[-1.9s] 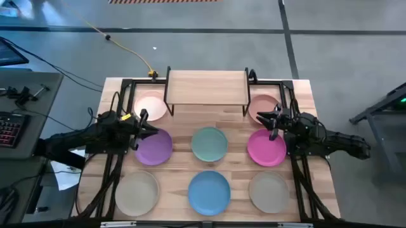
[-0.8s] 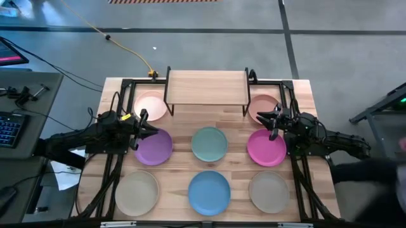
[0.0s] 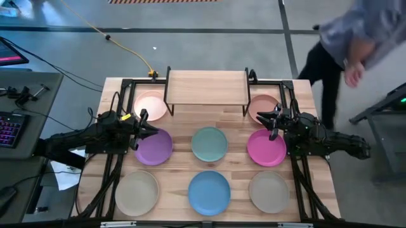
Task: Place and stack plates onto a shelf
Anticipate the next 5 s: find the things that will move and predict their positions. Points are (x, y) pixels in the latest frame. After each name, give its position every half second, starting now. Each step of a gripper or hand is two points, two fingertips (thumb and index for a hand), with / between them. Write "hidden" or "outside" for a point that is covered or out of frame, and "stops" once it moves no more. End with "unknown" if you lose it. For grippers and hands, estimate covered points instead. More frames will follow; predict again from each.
person's hand: (346, 77)/(350, 85) (324, 27)/(328, 35) (310, 1)/(315, 4) outside outside outside outside outside outside outside outside
robot's left gripper: (159, 131)/(158, 133) (159, 131)/(158, 133) (158, 123)/(158, 124) (147, 105)/(146, 106) (142, 101)/(142, 102) (138, 91)/(137, 92) (148, 85)/(148, 86) (149, 78)/(149, 79) stops
robot's right gripper: (256, 117)/(257, 114) (256, 117)/(257, 114) (256, 117)/(257, 114) (257, 115)/(257, 113) (260, 112)/(260, 110) (270, 101)/(271, 96) (266, 94)/(270, 87) (264, 104)/(269, 98) (260, 119)/(264, 115) (257, 125)/(261, 120) (255, 123)/(259, 119)

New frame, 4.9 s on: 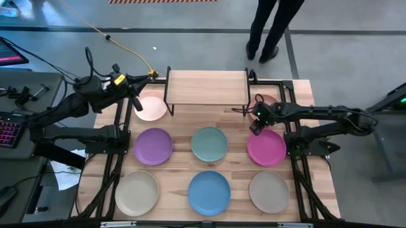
salmon pink plate: (265, 110) (265, 110) (265, 110) (265, 110) (266, 108) (266, 106) (264, 85) (261, 63) (248, 51) (229, 67) (226, 80)
robot's right gripper: (255, 123)/(259, 119) (255, 123)/(260, 118) (255, 123)/(258, 120) (256, 121)/(257, 121) (255, 119)/(255, 119) (255, 113)/(255, 113) (264, 103)/(264, 103) (260, 81)/(260, 81) (240, 68)/(240, 68) (225, 84)/(225, 84) (220, 94)/(220, 94)

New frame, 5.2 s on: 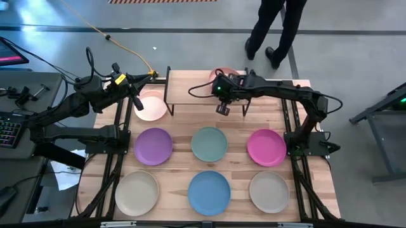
robot's left gripper: (150, 75)/(150, 77) (150, 75)/(151, 77) (150, 75)/(151, 77) (150, 76)/(151, 78) (153, 77)/(154, 79) (171, 91)/(172, 96) (187, 115)/(189, 118) (192, 125)/(195, 127) (193, 132)/(196, 135) stops
robot's right gripper: (221, 96)/(221, 96) (222, 99)/(222, 99) (223, 99)/(223, 98) (222, 96)/(223, 94) (219, 85)/(220, 83) (226, 85)/(228, 82) (232, 96)/(234, 93) (233, 99)/(234, 96) stops

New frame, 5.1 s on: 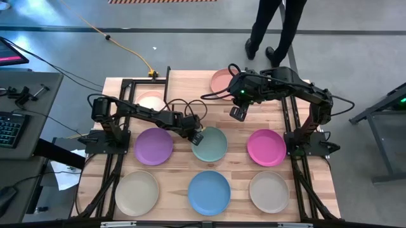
teal plate: (209, 144) (207, 144) (206, 134) (205, 124) (203, 107) (200, 87) (199, 78) (200, 80) stops
robot's left gripper: (192, 135)/(195, 137) (193, 137)/(194, 137) (196, 134)/(196, 134) (193, 115)/(193, 115) (186, 96)/(187, 96) (185, 77)/(185, 77) (184, 69)/(184, 69) (184, 71)/(184, 71) stops
robot's right gripper: (233, 99)/(234, 97) (233, 99)/(234, 97) (233, 99)/(234, 97) (232, 97)/(233, 94) (221, 77)/(223, 75) (224, 64)/(226, 62) (218, 59)/(223, 55) (213, 65)/(217, 62) (212, 70)/(216, 67) (214, 73)/(217, 71) (216, 71)/(216, 71)

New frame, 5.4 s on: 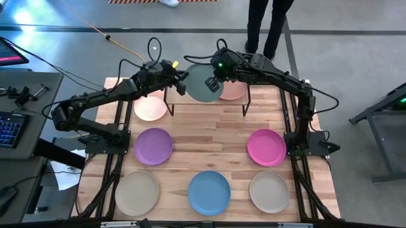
teal plate: (203, 82) (207, 82) (223, 67) (226, 68) (229, 70) (229, 76) (231, 80) (230, 80) (228, 84) stops
robot's left gripper: (187, 72)/(188, 74) (186, 71)/(189, 74) (182, 65)/(185, 68) (182, 67)/(185, 70) (182, 67)/(185, 70) (181, 67)/(184, 70) (181, 67)/(184, 70) (181, 67)/(184, 70) (181, 67)/(184, 69) (181, 68)/(184, 71) (173, 90)/(175, 93)
robot's right gripper: (216, 71)/(216, 71) (219, 71)/(219, 71) (238, 56)/(238, 56) (248, 51)/(248, 51) (241, 61)/(241, 61) (238, 64)/(238, 64) (239, 68)/(239, 68) (239, 67)/(239, 67) (238, 68)/(239, 66) (238, 69)/(239, 68) (236, 77)/(237, 76)

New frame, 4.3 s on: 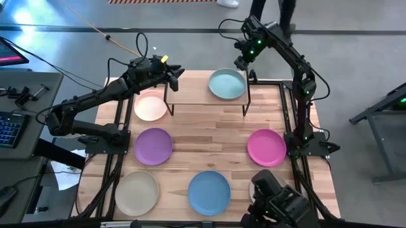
robot's left gripper: (181, 67)/(184, 69) (176, 81)/(179, 84) (170, 101)/(172, 105) (170, 118)/(171, 123) (163, 119)/(165, 124) (150, 117)/(153, 121) (148, 116)/(150, 120) (150, 121)/(153, 125) (161, 124)/(162, 128) (170, 122)/(170, 127) (171, 120)/(172, 125)
robot's right gripper: (237, 68)/(239, 67) (237, 75)/(238, 73) (234, 83)/(235, 82) (226, 105)/(227, 103) (225, 126)/(226, 124) (225, 131)/(226, 128) (225, 130)/(226, 127) (225, 135)/(227, 132) (239, 162)/(242, 159) (246, 179)/(249, 177) (250, 190)/(253, 189)

